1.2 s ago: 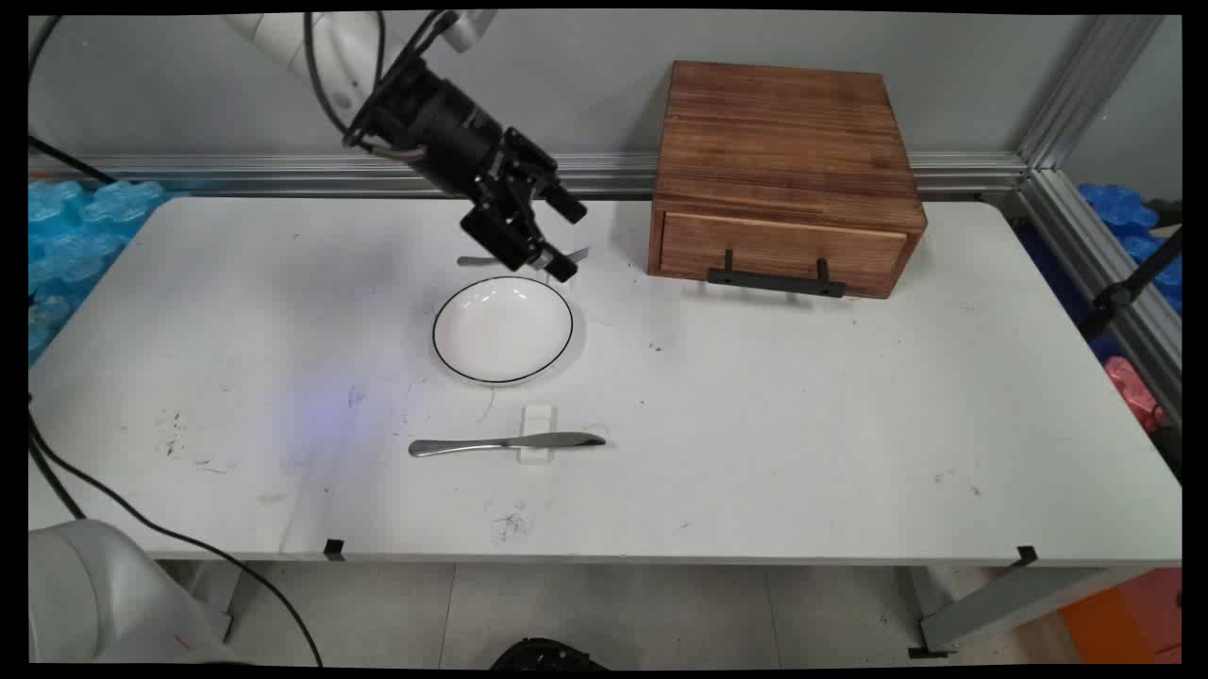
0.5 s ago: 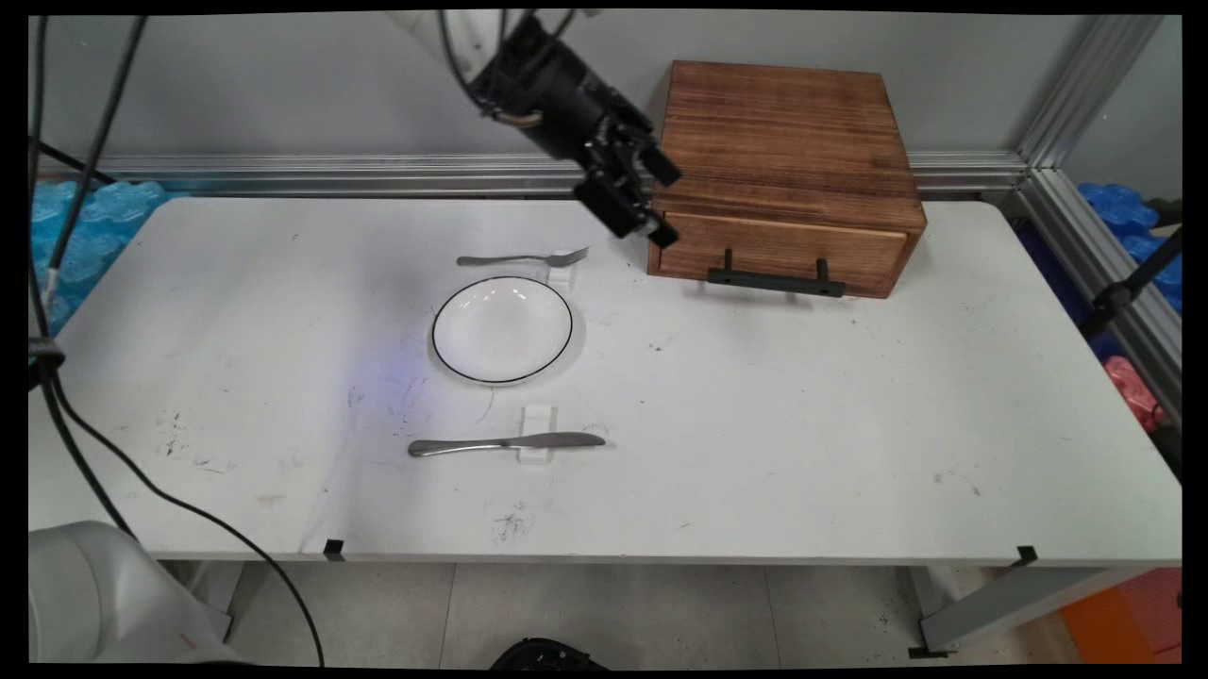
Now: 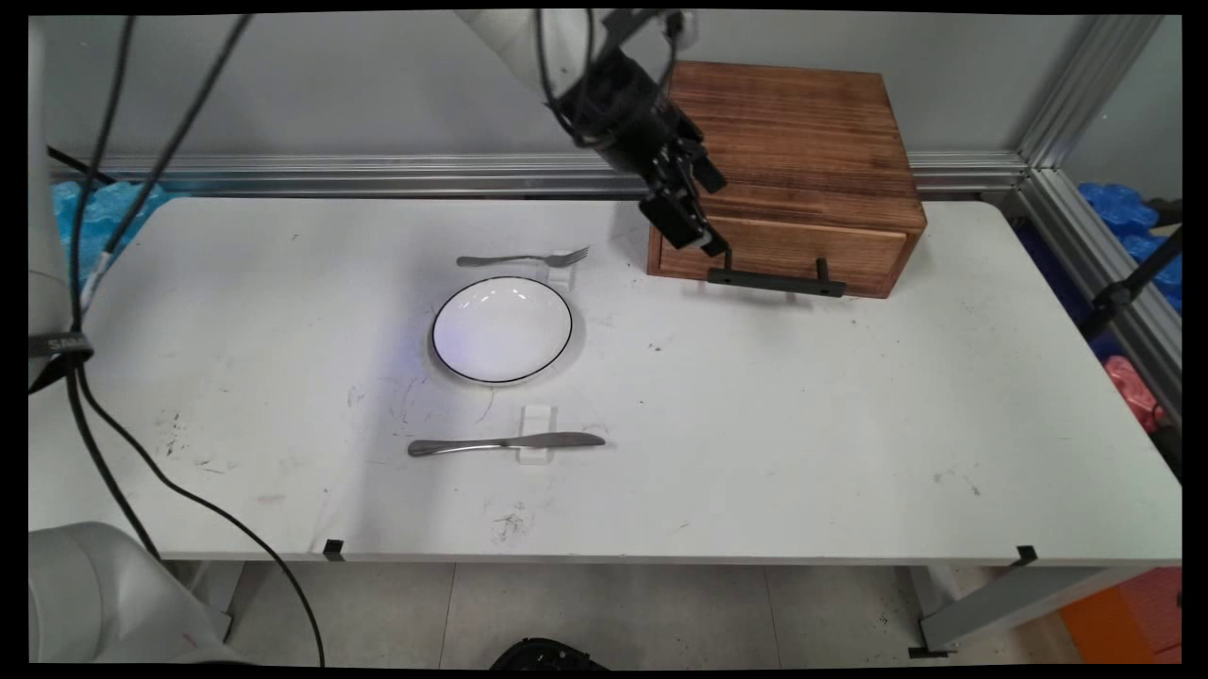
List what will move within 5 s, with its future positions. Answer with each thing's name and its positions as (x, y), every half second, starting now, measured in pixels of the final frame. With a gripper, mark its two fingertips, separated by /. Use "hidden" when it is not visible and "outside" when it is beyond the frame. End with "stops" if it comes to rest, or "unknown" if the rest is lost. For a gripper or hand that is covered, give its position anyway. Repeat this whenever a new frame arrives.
black robot gripper: (721, 251)/(719, 187) (732, 270)/(735, 212) (746, 286)/(748, 226) (761, 301)/(760, 239) (768, 314)/(768, 253) (768, 323)/(770, 264) (765, 329)/(767, 272) (761, 336)/(764, 278) (759, 345)/(762, 284) (756, 356)/(760, 293) (753, 372)/(757, 307)

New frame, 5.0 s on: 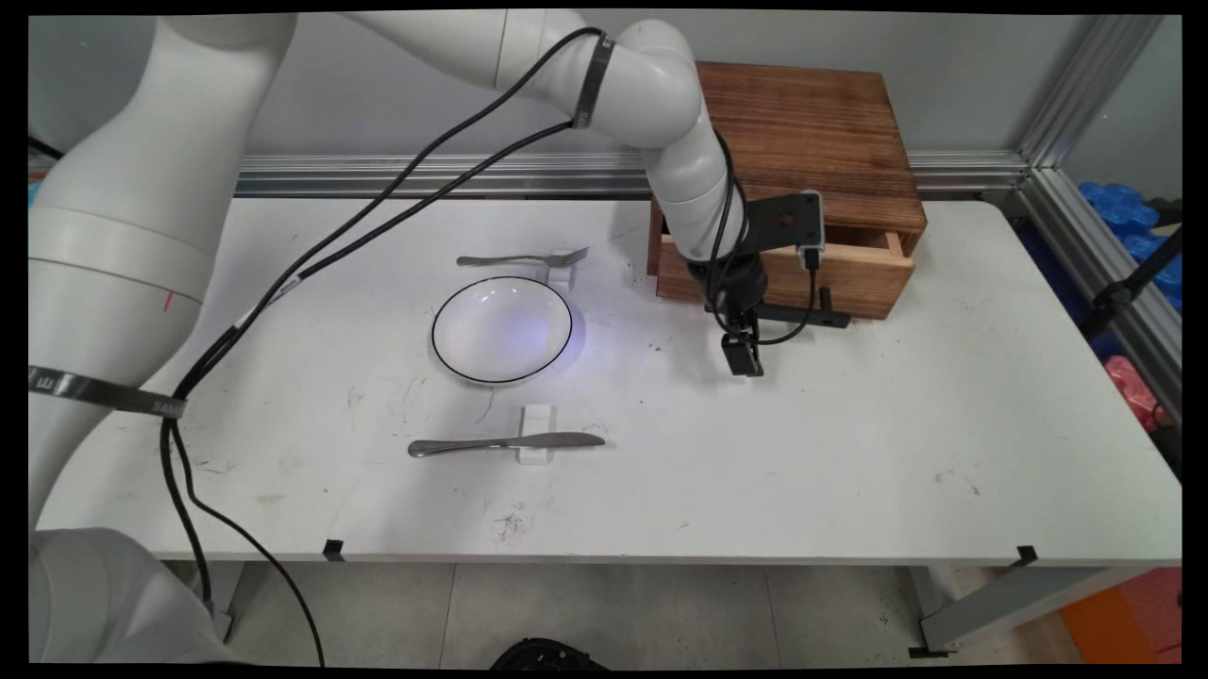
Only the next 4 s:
wooden drawer with black handle: (781, 206) (782, 223) (783, 240) (783, 252) (785, 266) (785, 281) (786, 296) (787, 309) (789, 323)
black robot gripper: (753, 372)/(757, 307) (749, 394)/(754, 330) (744, 417)/(749, 353) (737, 437)/(744, 371) (729, 458)/(736, 391) (723, 480)/(730, 410) (718, 500)/(726, 429) (714, 519)/(723, 447) (710, 539)/(720, 465)

